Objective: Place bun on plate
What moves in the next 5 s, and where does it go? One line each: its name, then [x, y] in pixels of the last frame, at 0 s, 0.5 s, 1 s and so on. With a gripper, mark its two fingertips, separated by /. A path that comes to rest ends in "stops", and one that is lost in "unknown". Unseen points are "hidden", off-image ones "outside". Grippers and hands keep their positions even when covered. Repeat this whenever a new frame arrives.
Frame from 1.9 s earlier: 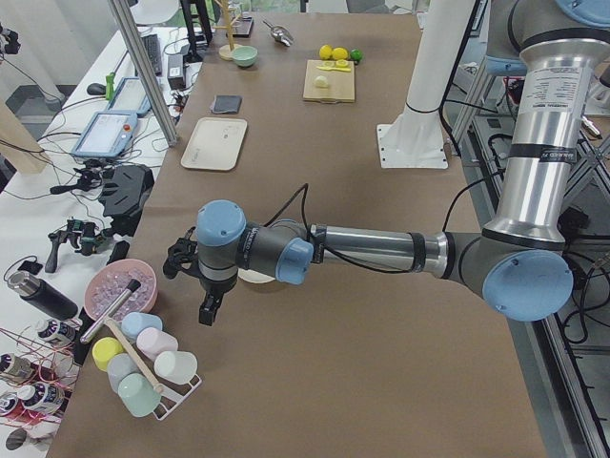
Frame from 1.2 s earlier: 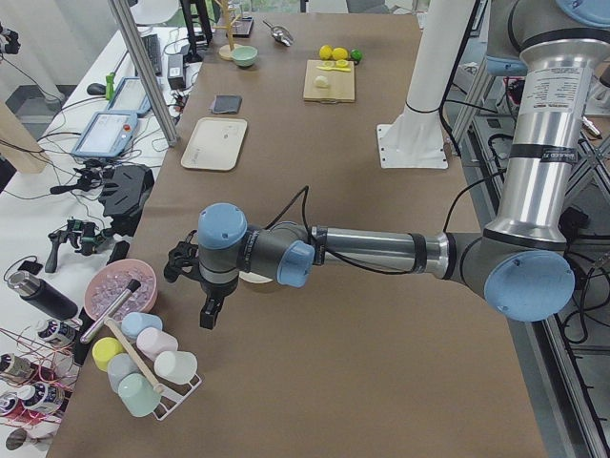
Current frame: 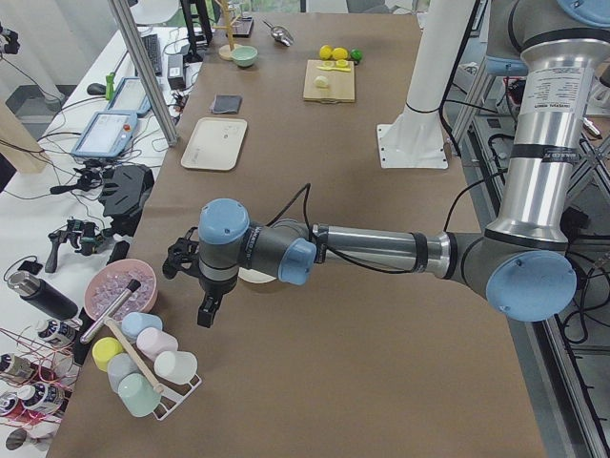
round cream plate: [262, 257] [262, 257] [262, 257] [262, 257] [262, 257] [262, 257] [262, 257] [262, 257] [264, 255] [266, 253] [255, 224]
robot's left gripper: [209, 322]/[223, 289] [207, 319]/[222, 287] [207, 314]/[222, 282] [209, 311]/[224, 279] [222, 293]/[232, 263] [236, 292]/[243, 264] [244, 297]/[250, 270] [249, 294]/[255, 270] [255, 290]/[260, 273] [260, 281]/[260, 279] [252, 266]/[252, 265]

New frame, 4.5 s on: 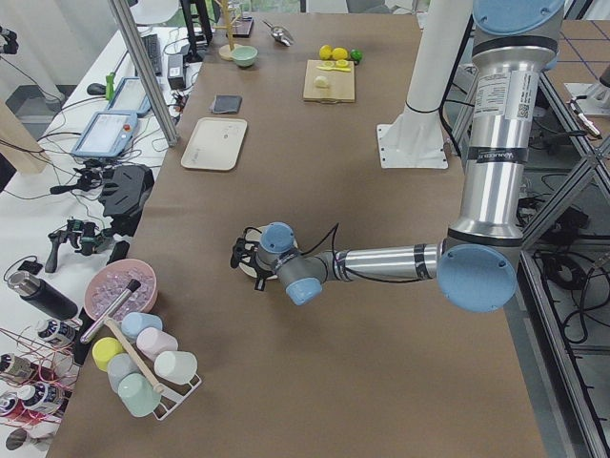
round cream plate: [266, 253] [254, 222] [244, 190] [254, 147] [270, 141] [286, 135] [294, 134] [294, 137] stops
robot's left gripper: [260, 280]/[261, 279] [250, 263]/[250, 262] [242, 213]/[242, 212] [256, 169]/[256, 168] [276, 146]/[276, 145] [298, 145]/[298, 145] [301, 153]/[300, 152] [299, 160]/[297, 151] [295, 163]/[291, 145] stops
robot's right gripper: outside outside [290, 3]/outside [278, 33]/[280, 23] [288, 60]/[291, 50] [296, 73]/[298, 63] [300, 77]/[302, 66] [305, 77]/[307, 66] [315, 83]/[318, 73] [320, 85]/[323, 76] [321, 83]/[323, 77]

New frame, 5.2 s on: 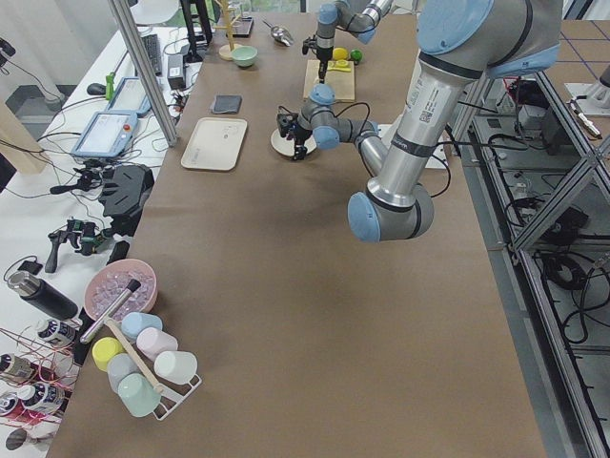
small pale bun: [321, 82] [312, 91] [302, 99] hidden hidden hidden hidden hidden [294, 144] stops
robot's left gripper: [293, 160]/[289, 142] [292, 163]/[288, 144] [283, 173]/[279, 153] [272, 183]/[268, 164] [264, 190]/[261, 170] [262, 191]/[260, 171] [260, 193]/[258, 173] [238, 214]/[244, 194] [225, 235]/[232, 215] [225, 270]/[234, 246] [232, 300]/[239, 270]
robot's right gripper: [321, 82]/[322, 79] [314, 82]/[314, 81] [304, 94]/[304, 93] [293, 120]/[293, 118] [292, 134]/[292, 131] [297, 140]/[298, 131] [293, 133]/[295, 121] [282, 92]/[284, 81] [277, 56]/[276, 46] [283, 21]/[281, 12] [302, 1]/outside

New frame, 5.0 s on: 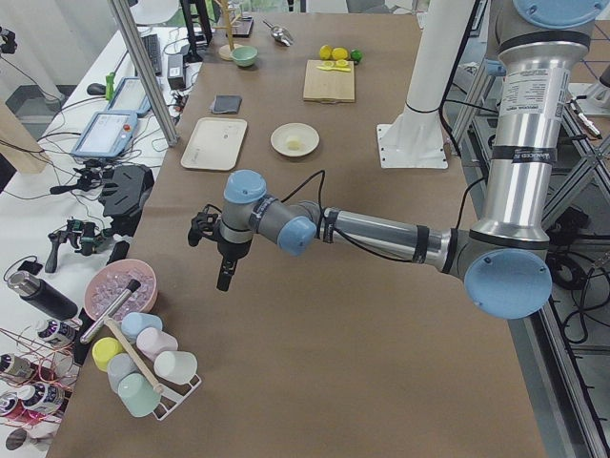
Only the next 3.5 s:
robot's left gripper: [231, 298]/[238, 269] [239, 308]/[246, 276] [239, 311]/[246, 278] [240, 317]/[246, 284] [240, 318]/[246, 285] [236, 322]/[243, 289] stops
robot's right gripper: [300, 2]/outside [314, 1]/outside outside stops

